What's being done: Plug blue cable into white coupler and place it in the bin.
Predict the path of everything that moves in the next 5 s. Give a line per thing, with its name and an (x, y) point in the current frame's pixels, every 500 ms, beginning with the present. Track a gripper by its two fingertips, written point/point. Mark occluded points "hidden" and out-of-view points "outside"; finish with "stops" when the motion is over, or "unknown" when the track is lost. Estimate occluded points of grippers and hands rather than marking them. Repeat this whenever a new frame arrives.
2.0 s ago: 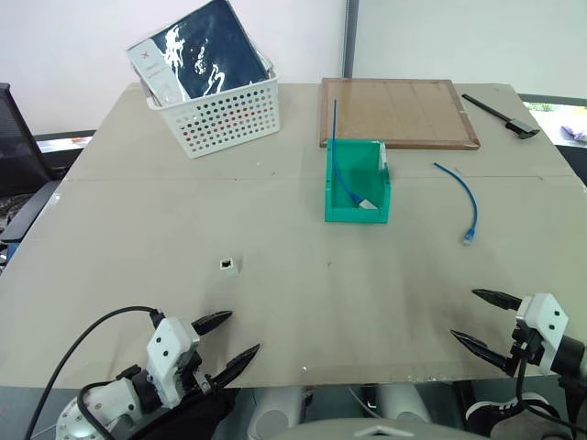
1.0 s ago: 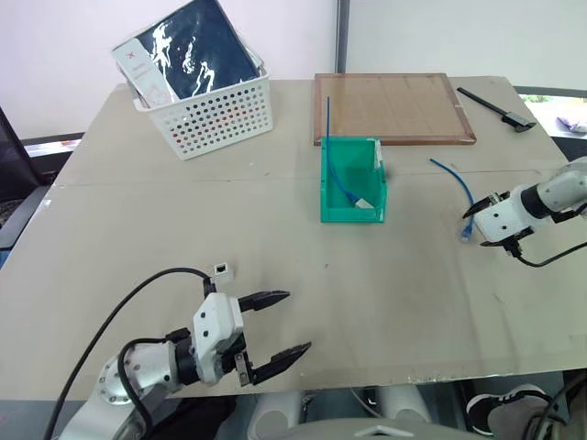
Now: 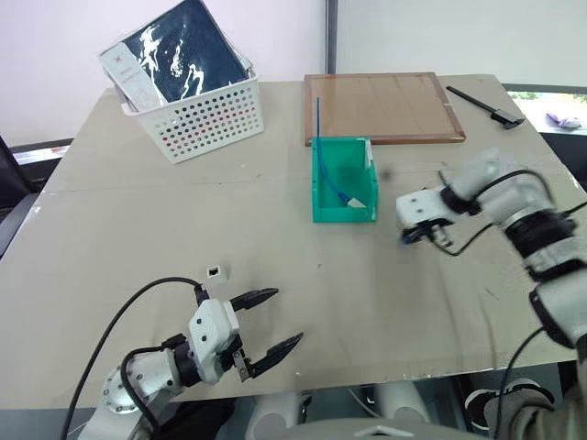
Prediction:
blue cable: (440, 209) hidden hidden (417, 233) (421, 233) (421, 233) (423, 228) (438, 199) (452, 174) (449, 175) (442, 176)
white coupler: (216, 274) hidden hidden (227, 268) (229, 267) (229, 267) (229, 267) (229, 267) hidden hidden hidden
left gripper: (279, 290)/(304, 333) (279, 263)/(304, 302) (313, 252)/(336, 287) (347, 241)/(368, 273) (369, 253)/(372, 258) (371, 249)/(378, 261) (382, 242)/(386, 249) (388, 214)/(391, 222) (384, 199)/(387, 209) (352, 201)/(358, 216) (277, 209)/(294, 230)
right gripper: (402, 236)/(405, 241) (359, 251)/(356, 269) (409, 257)/(397, 283) (460, 263)/(438, 297) (474, 268)/(448, 304) (474, 271)/(447, 307) (466, 274)/(439, 303) (427, 253)/(405, 259) (403, 209)/(391, 207) (386, 199)/(378, 199) (383, 204)/(377, 206)

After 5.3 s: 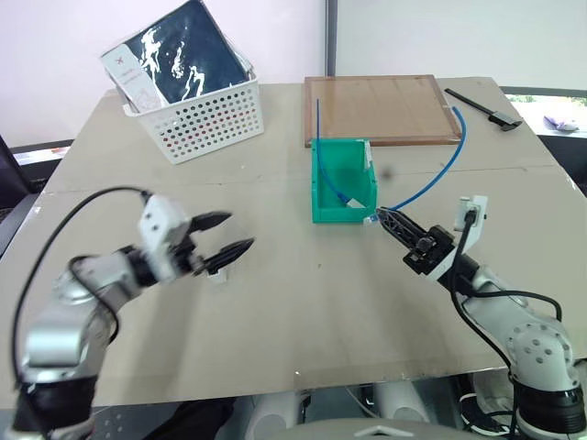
blue cable: (437, 177) (431, 180) (431, 182) (441, 180) (406, 154) (334, 174) (311, 185) (298, 195) (294, 204) (297, 203) (280, 174)
white coupler: (216, 274) (220, 272) (221, 267) (233, 264) (317, 254) (327, 260) (328, 261) (328, 261) (329, 262) (330, 262) (328, 236)
left gripper: (232, 214)/(255, 239) (213, 246)/(230, 271) (215, 256)/(227, 275) (237, 261)/(244, 270) (320, 250)/(326, 263) (329, 256)/(333, 268) (330, 258)/(335, 269) (330, 258)/(335, 269) (331, 258)/(335, 270) (332, 259)/(337, 271) (332, 234)/(337, 245)
right gripper: (382, 207)/(376, 210) (376, 212)/(371, 216) (376, 216)/(371, 220) (384, 218)/(379, 222) (370, 220)/(364, 228) (338, 235)/(336, 244) (328, 240)/(327, 250) (325, 243)/(323, 253) (324, 247)/(323, 257) (339, 218)/(329, 242) (394, 177)/(366, 225)

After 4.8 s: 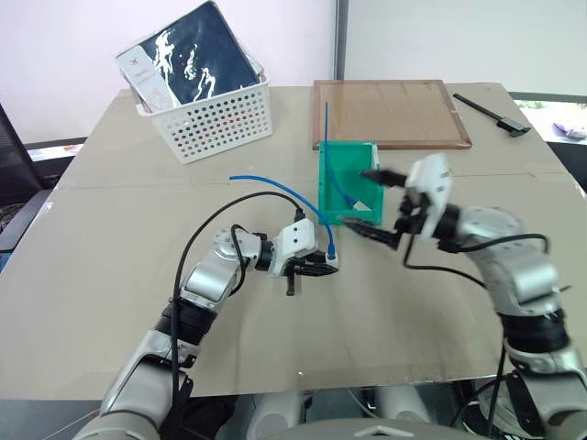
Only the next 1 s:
blue cable: (299, 196) (299, 120) (326, 123)
white coupler: (332, 261) (348, 188) (359, 174)
left gripper: (333, 258)/(338, 269) (352, 190)/(356, 197) (365, 154)/(369, 160)
right gripper: (360, 172)/(338, 218) (437, 210)/(402, 249) (464, 229)/(423, 261)

